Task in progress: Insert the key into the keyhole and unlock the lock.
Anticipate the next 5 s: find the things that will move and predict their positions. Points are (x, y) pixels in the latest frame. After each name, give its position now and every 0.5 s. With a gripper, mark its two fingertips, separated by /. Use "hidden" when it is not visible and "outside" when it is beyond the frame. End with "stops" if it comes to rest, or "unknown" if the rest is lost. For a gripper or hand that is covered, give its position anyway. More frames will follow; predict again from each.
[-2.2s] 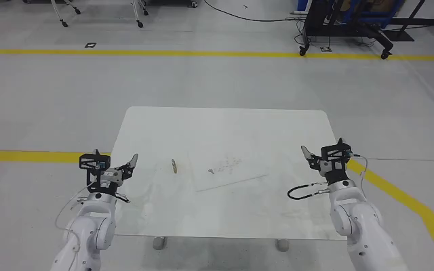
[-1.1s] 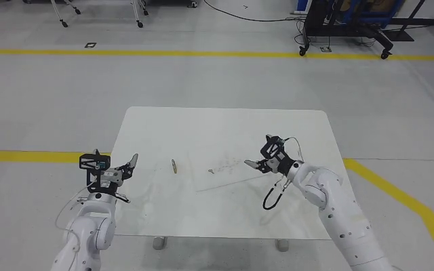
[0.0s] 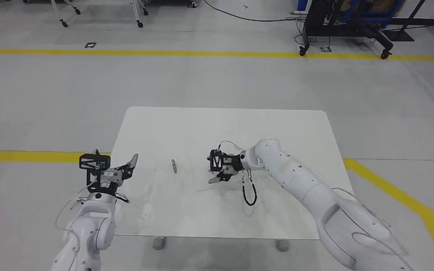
small silver key: (211, 171) (211, 165) (212, 148) (210, 151) (210, 154) (212, 157) (214, 155) (220, 152) (225, 148) (223, 144) (220, 140)
transparent plastic sheet: (227, 163) (228, 159) (231, 148) (230, 151) (229, 153) (228, 154) (229, 154) (232, 155) (232, 159) stops
robot's left gripper: (96, 151)/(140, 156) (96, 151)/(140, 156) (96, 151)/(140, 156) (104, 145)/(147, 154) (156, 114)/(187, 140) (177, 119)/(202, 145) (187, 126)/(209, 152) (189, 126)/(209, 151) (171, 100)/(200, 120) (135, 118)/(168, 134) (164, 127)/(174, 132)
robot's right gripper: (210, 185)/(210, 158) (206, 169)/(206, 169) (210, 148)/(210, 148) (211, 149)/(211, 149) (206, 157)/(206, 157) (210, 157)/(210, 157) (213, 155)/(213, 155) (219, 148)/(219, 148) (224, 145)/(224, 145) (226, 134)/(226, 134) (226, 133)/(226, 133)

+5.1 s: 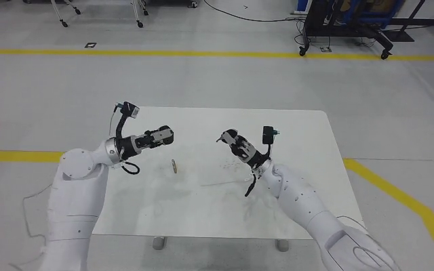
small silver key: (220, 139) (212, 134) (209, 135) (206, 138) (204, 139) (203, 134) (201, 131) (200, 151) (203, 159) (210, 154) (218, 146)
robot's left gripper: (172, 133)/(169, 132) (190, 138)/(190, 135) (200, 138)/(203, 138) (201, 139)/(203, 138) (203, 139)/(203, 139) (202, 137)/(202, 137) (200, 134)/(200, 134) (195, 155)/(195, 155) (200, 161)/(200, 161) stops
robot's right gripper: (223, 132)/(223, 132) (217, 124)/(217, 124) (213, 127)/(213, 127) (206, 132)/(205, 132) (206, 131)/(206, 131) (207, 130)/(207, 129) (212, 134)/(211, 132) (213, 157)/(220, 145) (206, 158)/(206, 157) (204, 160)/(204, 160) (204, 161)/(204, 161)

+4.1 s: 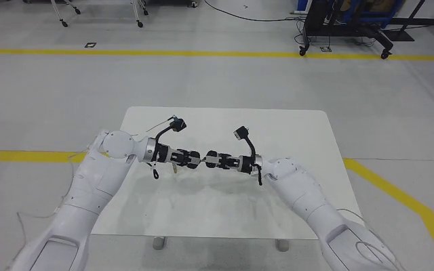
small silver key: (203, 160) (211, 152) (219, 145) (234, 135) (248, 127) (248, 127) (248, 127) (248, 127) (243, 126) (231, 125) (218, 124)
brass padlock: (174, 166) (174, 166) (174, 166) (174, 166) (174, 166) (174, 166) (176, 164) (183, 156) (194, 146) (199, 146) (204, 146)
robot's left gripper: (201, 162)/(201, 162) (200, 163)/(200, 163) (198, 160)/(200, 161) (162, 146)/(191, 150) (158, 160)/(189, 162) (168, 162)/(184, 162) (175, 163)/(177, 163) (176, 161)/(176, 161) (193, 136)/(193, 136) (200, 142)/(200, 142) (205, 147)/(205, 147)
robot's right gripper: (205, 158)/(205, 158) (204, 160)/(204, 160) (206, 158)/(206, 158) (248, 127)/(248, 127) (251, 126)/(251, 126) (251, 126)/(251, 126) (251, 126)/(251, 126) (251, 126)/(251, 126) (251, 126)/(251, 126) (244, 119)/(244, 119) (225, 116)/(225, 116)

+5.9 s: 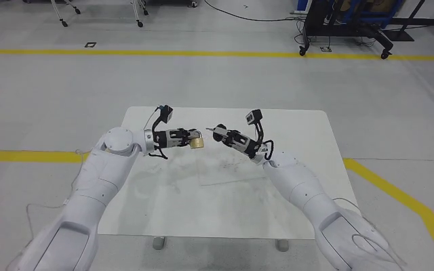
brass padlock: (197, 140) (199, 138) (200, 126) (199, 119) (198, 120) (199, 123) (200, 123) (200, 124) (200, 124) (199, 124) (202, 128)
robot's left gripper: (201, 135)/(201, 135) (205, 133)/(205, 133) (206, 127)/(206, 127) (201, 114)/(201, 113) (199, 115)/(199, 114) (200, 118)/(200, 117) (200, 119)/(200, 118) (201, 119)/(201, 118) (201, 119)/(201, 119) (201, 119)/(201, 119) (205, 124)/(205, 124)
robot's right gripper: (214, 128)/(214, 128) (221, 128)/(220, 128) (223, 132)/(223, 132) (216, 130)/(216, 130) (212, 132)/(212, 132) (211, 131)/(211, 131) (211, 129)/(211, 130) (215, 127)/(215, 127) (211, 128)/(211, 128) (214, 126)/(214, 126) (216, 127)/(216, 127)

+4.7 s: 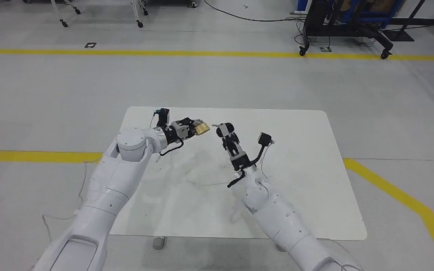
small silver key: (216, 126) (213, 129) (210, 131) (207, 133) (207, 134) (207, 133) (208, 133) (208, 133) (208, 133) (209, 131) (211, 131)
robot's right gripper: (221, 123)/(222, 123) (216, 127)/(216, 127) (210, 131)/(211, 131) (208, 135)/(208, 135) (210, 134)/(210, 134) (209, 134)/(209, 134) (208, 133)/(208, 133) (208, 132)/(208, 132) stops

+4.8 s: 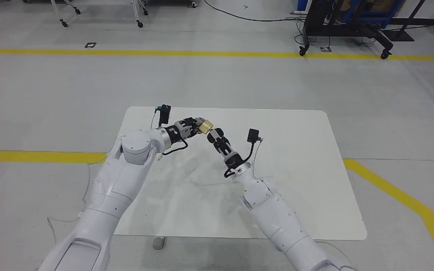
robot's right gripper: (211, 129)/(211, 129) (212, 129)/(212, 129) (210, 129)/(211, 130) (210, 130)/(212, 131) (213, 132)/(214, 132) (211, 131)/(211, 131) (212, 128)/(215, 136) (220, 129)/(210, 147) (215, 129)/(211, 136) (211, 133)/(211, 133) (211, 139)/(211, 140)

